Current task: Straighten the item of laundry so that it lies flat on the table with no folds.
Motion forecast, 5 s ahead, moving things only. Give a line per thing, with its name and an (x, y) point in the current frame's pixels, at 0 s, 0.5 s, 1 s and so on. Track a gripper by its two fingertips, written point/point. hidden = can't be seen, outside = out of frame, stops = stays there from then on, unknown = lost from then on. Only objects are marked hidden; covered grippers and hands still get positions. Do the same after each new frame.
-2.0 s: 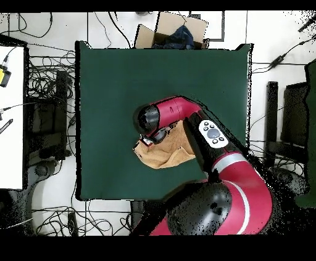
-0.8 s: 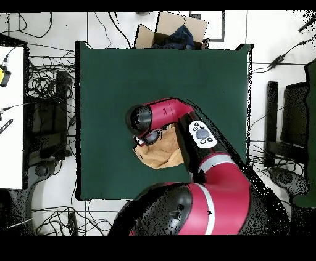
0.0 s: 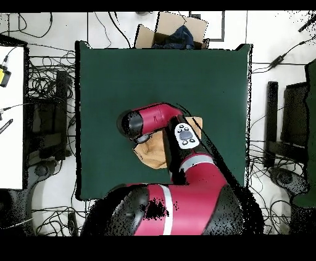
gripper: (141, 131)/(141, 131) (137, 126)/(137, 126) (137, 127)/(137, 127) (139, 128)/(139, 128) (138, 133)/(138, 133) (135, 140)/(135, 140) (138, 150)/(138, 150) (139, 157)/(139, 157) (140, 157)/(140, 157) (140, 162)/(140, 162) (139, 160)/(139, 160)

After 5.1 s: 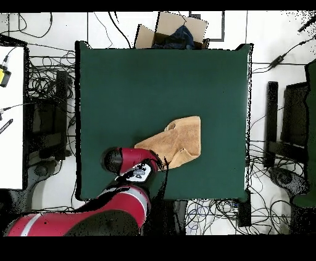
gripper: (139, 159)/(139, 159) (139, 160)/(139, 160) (139, 159)/(139, 159) (140, 159)/(140, 159) (140, 158)/(140, 158) (141, 157)/(141, 157) (141, 157)/(141, 157) (141, 158)/(141, 158) (140, 158)/(140, 158) (138, 159)/(138, 159) (131, 159)/(131, 159)

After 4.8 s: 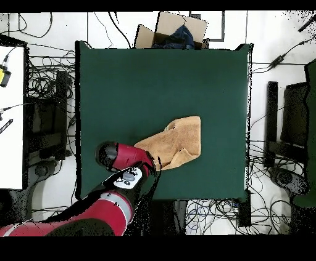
gripper: (134, 159)/(134, 159) (129, 158)/(129, 158) (129, 154)/(129, 154) (139, 149)/(139, 149) (152, 147)/(152, 147) (166, 147)/(166, 147) (165, 146)/(165, 146) (159, 146)/(159, 146) (159, 141)/(159, 141) (159, 140)/(160, 140) (156, 137)/(163, 142)

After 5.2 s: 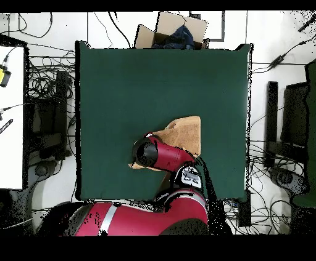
gripper: (156, 137)/(163, 142) (154, 138)/(161, 143) (148, 148)/(155, 154) (142, 160)/(150, 165) (149, 164)/(156, 169) (156, 168)/(164, 173) (158, 169)/(165, 175) (160, 161)/(166, 168) (172, 146)/(179, 153) (173, 147)/(179, 154) (173, 152)/(179, 158)

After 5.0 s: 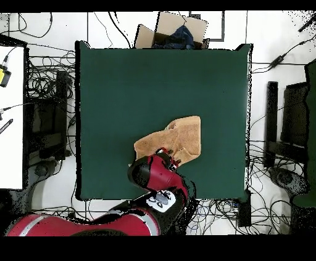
orange towel: (169, 146) (169, 146) (170, 146) (170, 146) (170, 146) (170, 146) (171, 148) (171, 150) stops
gripper: (173, 152)/(179, 158) (175, 155)/(180, 162) (175, 156)/(180, 163) (175, 156)/(180, 163) (175, 156)/(180, 163) (175, 156)/(180, 163) (176, 163)/(182, 170) (175, 180)/(180, 187) (171, 192)/(176, 200) (169, 192)/(174, 199) (167, 184)/(172, 191)

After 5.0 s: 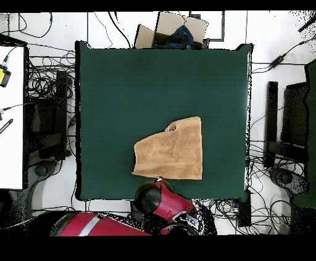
gripper: (166, 183)/(172, 190) (164, 175)/(170, 181) (164, 168)/(171, 174) (166, 164)/(173, 169) (166, 162)/(173, 168) (166, 161)/(173, 166) (166, 161)/(174, 165) (167, 162)/(174, 165) (166, 164)/(174, 166) stops

